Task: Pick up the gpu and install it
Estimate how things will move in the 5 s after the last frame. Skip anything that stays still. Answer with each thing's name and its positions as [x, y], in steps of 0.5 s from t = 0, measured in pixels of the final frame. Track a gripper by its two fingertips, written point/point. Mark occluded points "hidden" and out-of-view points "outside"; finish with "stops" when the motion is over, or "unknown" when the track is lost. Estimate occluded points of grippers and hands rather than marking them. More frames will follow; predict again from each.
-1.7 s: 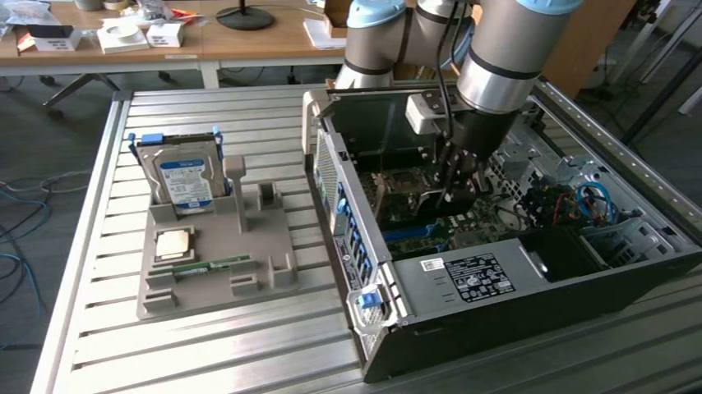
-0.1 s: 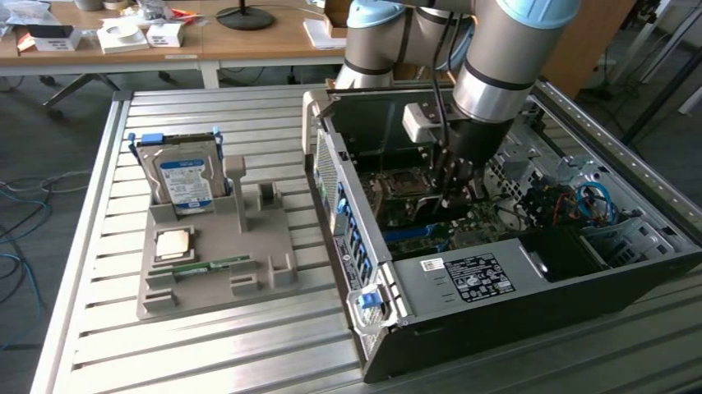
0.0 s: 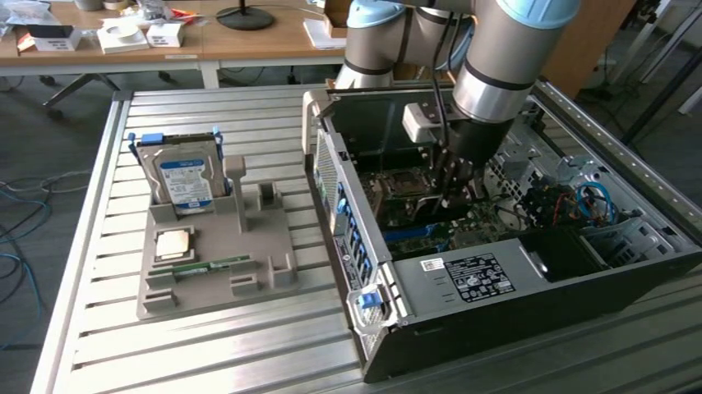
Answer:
gripper: [437, 202]/[441, 210] [435, 203]/[439, 211] [434, 203]/[438, 211] [431, 204]/[435, 212] [430, 205]/[434, 214] [429, 206]/[433, 214] stops

